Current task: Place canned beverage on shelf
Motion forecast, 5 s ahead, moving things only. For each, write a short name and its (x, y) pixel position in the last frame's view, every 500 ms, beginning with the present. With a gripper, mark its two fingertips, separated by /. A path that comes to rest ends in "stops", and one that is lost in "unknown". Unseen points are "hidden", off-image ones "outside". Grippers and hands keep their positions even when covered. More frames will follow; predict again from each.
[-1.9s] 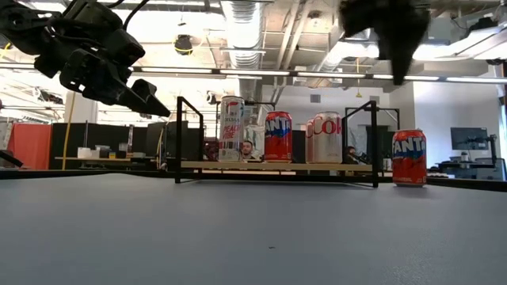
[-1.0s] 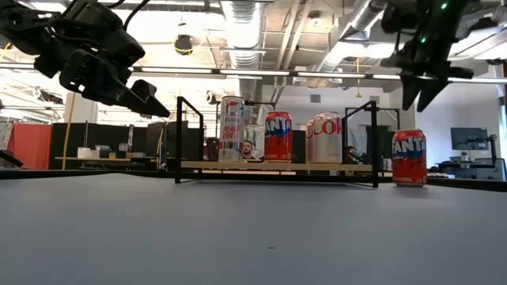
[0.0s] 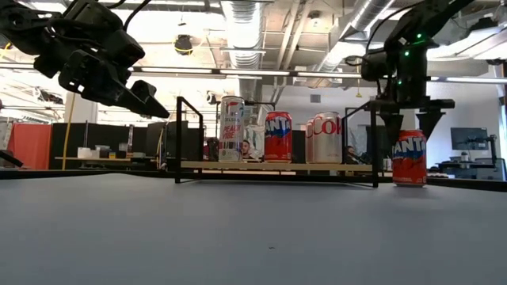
red Fanta can: (410, 158) (410, 154) (394, 105) (342, 64) (293, 86) (286, 109) (280, 127) (280, 127) (279, 133) stops
robot's right gripper: (389, 149)/(417, 148) (395, 148)/(416, 148) (385, 103)/(405, 105) (339, 48)/(354, 57) (285, 71)/(300, 79) (265, 102)/(281, 107) (271, 114)/(287, 116) (270, 114)/(284, 116) (269, 123)/(283, 124) (267, 123)/(283, 124) (261, 113)/(280, 116)

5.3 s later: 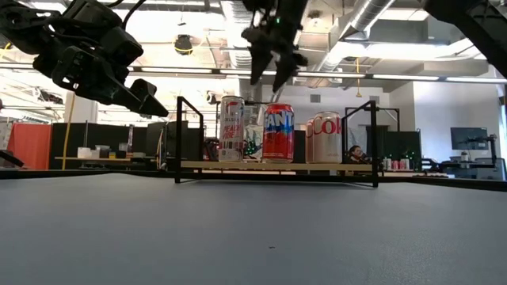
robot's left gripper: (165, 112)/(140, 103) (165, 112)/(140, 103) (165, 113)/(140, 103) (165, 112)/(140, 103) (165, 112)/(140, 103) (165, 112)/(140, 103) (165, 112)/(140, 102) (157, 96)/(115, 73) (160, 96)/(120, 79) (166, 97)/(134, 81) (169, 91)/(139, 75)
robot's right gripper: (254, 93)/(273, 99) (262, 76)/(275, 79) (269, 121)/(271, 118) (277, 119)/(277, 119) (278, 120)/(278, 120) (279, 120)/(279, 120) (280, 95)/(280, 95) (338, 17)/(338, 17) outside outside outside

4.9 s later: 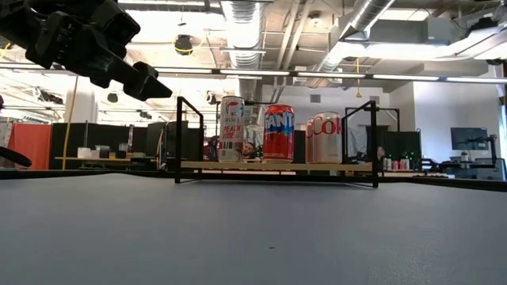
robot's left gripper: (168, 93)/(138, 76) (169, 90)/(138, 76) (169, 90)/(137, 78) (169, 90)/(136, 78) (167, 94)/(133, 84) (174, 81)/(142, 71) (176, 77)/(144, 70) (173, 74)/(138, 66) (171, 73)/(132, 65) stops
robot's right gripper: outside outside outside (462, 59)/(414, 81) (478, 31)/(428, 51) outside/(475, 78) (452, 26)/(420, 35) outside outside outside outside

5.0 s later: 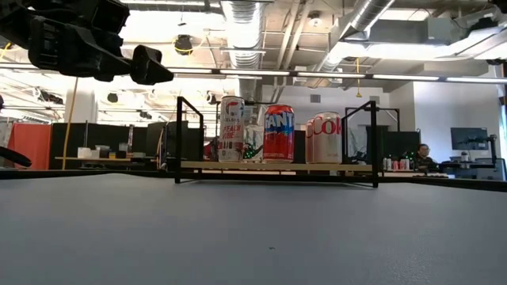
white Celsius Peach Vibe can: hidden hidden hidden (461, 104) (316, 101) (287, 127) (282, 127) (270, 126) (247, 120) (259, 130) (255, 133)
robot's left gripper: (170, 76)/(130, 69) (168, 81)/(127, 75) (167, 81)/(127, 75) (165, 87)/(123, 82) (163, 92)/(122, 85) (166, 92)/(129, 84) (165, 95)/(127, 88) (163, 97)/(125, 91) (164, 96)/(126, 89) (167, 98)/(134, 91) (167, 98)/(135, 91)
robot's right gripper: outside outside outside (475, 54)/outside (309, 77)/(329, 86) (284, 101)/(305, 109) (273, 98)/(295, 109) (277, 96)/(283, 109) (272, 101)/(244, 96) (282, 110)/(246, 104) (278, 111)/(242, 104)

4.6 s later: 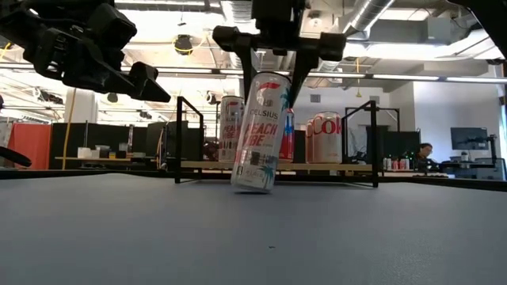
white Celsius Peach Vibe can: (261, 132) (253, 133) (245, 135) (246, 135) (246, 135) (246, 135) (246, 135) (246, 135) (246, 135) (246, 134) (242, 130)
robot's left gripper: (167, 98)/(134, 91) (168, 97)/(135, 89) (168, 96)/(137, 87) (168, 96)/(137, 87) (168, 96)/(137, 87) (174, 83)/(145, 64) (216, 70)/(199, 49) (247, 79)/(249, 61) (259, 95)/(267, 80) (254, 103)/(262, 92) (254, 101)/(258, 94)
robot's right gripper: (282, 113)/(246, 107) (278, 111)/(241, 103) (262, 110)/(226, 96) (266, 111)/(231, 99) (282, 113)/(248, 104) (308, 106)/(281, 101) (310, 75)/(306, 79) (370, 99)/(373, 98) (387, 120)/(388, 118) (384, 118)/(384, 117) (382, 118)/(383, 116)

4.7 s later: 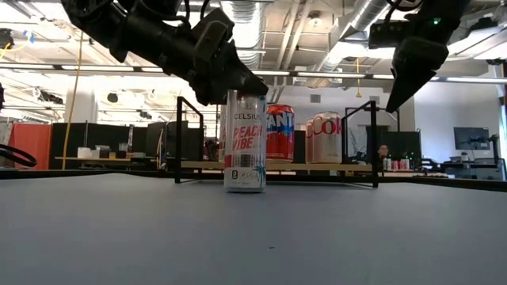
white Celsius Peach Vibe can: (246, 134) (240, 127) (235, 120) (230, 113) (229, 117) (228, 121) (230, 123) stops
robot's left gripper: (254, 103)/(262, 94) (248, 79)/(250, 70) (238, 59)/(237, 53) (241, 83)/(239, 80) (242, 90)/(241, 88) (239, 93)/(239, 92) (240, 95)/(241, 94) (241, 100)/(243, 98) (238, 102)/(241, 101) (240, 100)/(243, 99) (245, 80)/(249, 79)
robot's right gripper: (383, 118)/(384, 117) (381, 117)/(383, 116) (371, 115)/(375, 115) (366, 113)/(370, 113) stops

